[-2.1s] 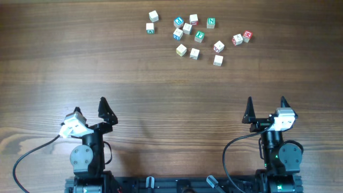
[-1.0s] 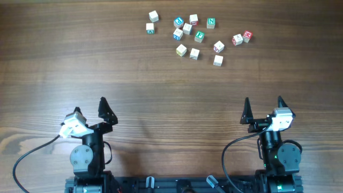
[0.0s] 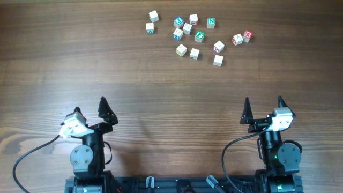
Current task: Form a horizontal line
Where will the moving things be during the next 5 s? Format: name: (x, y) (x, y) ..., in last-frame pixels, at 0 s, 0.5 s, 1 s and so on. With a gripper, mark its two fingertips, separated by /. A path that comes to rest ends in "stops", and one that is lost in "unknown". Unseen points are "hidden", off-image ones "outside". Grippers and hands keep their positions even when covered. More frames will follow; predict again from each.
robot's left gripper: (78, 108)/(102, 99) (78, 108)/(102, 99) (77, 107)/(102, 98) (87, 88)/(116, 90) (126, 27)/(152, 34) (167, 31)/(188, 44) (169, 40)/(189, 52) (174, 45)/(184, 51) (171, 45)/(178, 49) (204, 83)/(210, 88) (208, 95)/(218, 100)

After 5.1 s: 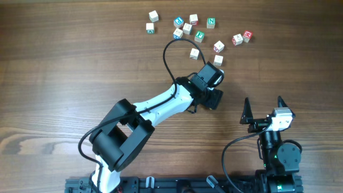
robot's left gripper: (206, 94)/(219, 100) (207, 95)/(218, 106) (209, 97)/(217, 106) (215, 94)/(221, 97) (214, 90)/(222, 90) (218, 93)/(228, 94) (219, 93)/(226, 95) (213, 78)/(225, 81) (130, 52)/(151, 52) (89, 60)/(123, 55) (94, 65)/(127, 60)
robot's right gripper: (248, 98)/(279, 97) (248, 98)/(279, 97) (248, 98)/(279, 97) (248, 98)/(279, 97) (248, 98)/(279, 97) (248, 98)/(279, 97) (248, 98)/(279, 97) (248, 98)/(279, 97) (248, 98)/(279, 97) (230, 107)/(256, 94) (240, 93)/(255, 92)

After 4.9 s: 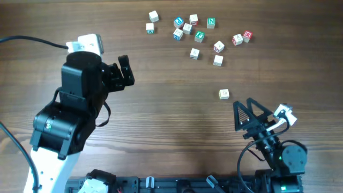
white letter block with red side: (219, 47) (219, 47) (219, 47) hidden (225, 43) (240, 43) (239, 70) (239, 92) stops
robot's left gripper: (92, 64)/(126, 58) (96, 72)/(129, 67) (96, 72)/(129, 68) (96, 71)/(129, 67) (96, 71)/(129, 67) (96, 72)/(129, 67) (96, 72)/(129, 68) (96, 73)/(129, 68) (127, 50)/(155, 48) (179, 47)/(201, 53) (190, 54)/(198, 57)
robot's right gripper: (238, 100)/(250, 98) (238, 48)/(264, 54) (214, 37)/(237, 36) (211, 47)/(227, 43) (216, 47)/(222, 46) (242, 65)/(249, 65) (235, 89)/(243, 89) (235, 77)/(248, 78) (242, 59)/(262, 68) (252, 63)/(273, 74) (252, 64)/(273, 76)

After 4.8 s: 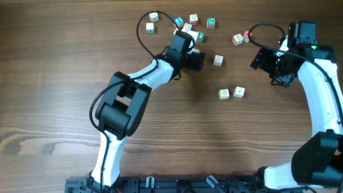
white block with dark picture: (195, 54) (192, 55) hidden hidden hidden (211, 91) (212, 93) stops
robot's left gripper: (185, 52)/(203, 58) (189, 58)/(193, 59) (204, 85)/(209, 86) (204, 93)/(211, 93) (204, 92)/(215, 93) (212, 69)/(212, 69) (212, 85)/(212, 85) (214, 86)/(215, 86) (216, 87)/(216, 87) (200, 78)/(200, 78) (198, 90)/(198, 90)
robot's right gripper: (252, 64)/(273, 76) (252, 64)/(273, 77) (259, 65)/(281, 79) (262, 65)/(285, 79) (262, 65)/(285, 79) (262, 65)/(285, 79) (262, 66)/(285, 80) (262, 66)/(285, 80) (262, 66)/(285, 80) (263, 65)/(285, 78) (259, 73)/(265, 78)

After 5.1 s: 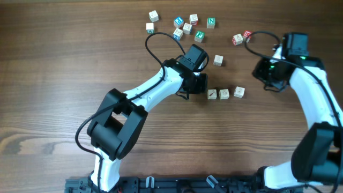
robot's left gripper: (201, 89)/(201, 89) (200, 94)/(200, 94) (201, 94)/(201, 94) (201, 94)/(201, 94) (201, 94)/(201, 94) (208, 94)/(208, 94) (204, 95)/(204, 95) (204, 95)/(204, 95) (206, 92)/(206, 92) (207, 93)/(207, 93) (212, 96)/(212, 96)
robot's right gripper: (252, 73)/(257, 76) (240, 80)/(242, 81) (236, 85)/(238, 86) (239, 83)/(241, 84) (242, 85)/(242, 86) (254, 100)/(254, 100) (247, 100)/(247, 100) (240, 93)/(241, 94) (239, 91)/(241, 92) stops

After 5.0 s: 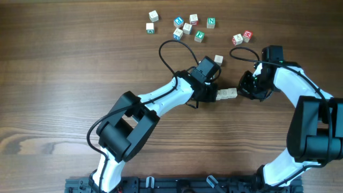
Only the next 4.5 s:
robot's left gripper: (212, 96)/(212, 96) (212, 95)/(213, 95) (213, 94)/(213, 94) (217, 97)/(218, 97) (217, 96)/(217, 96) (217, 97)/(217, 97) (193, 89)/(193, 89) (168, 79)/(168, 79) stops
robot's right gripper: (238, 91)/(240, 93) (238, 92)/(240, 94) (238, 91)/(240, 93) (243, 90)/(246, 92) (245, 93)/(248, 95) (253, 83)/(253, 84) (233, 72)/(233, 72) (229, 77)/(229, 77) (230, 82)/(230, 82) (229, 84)/(229, 84)

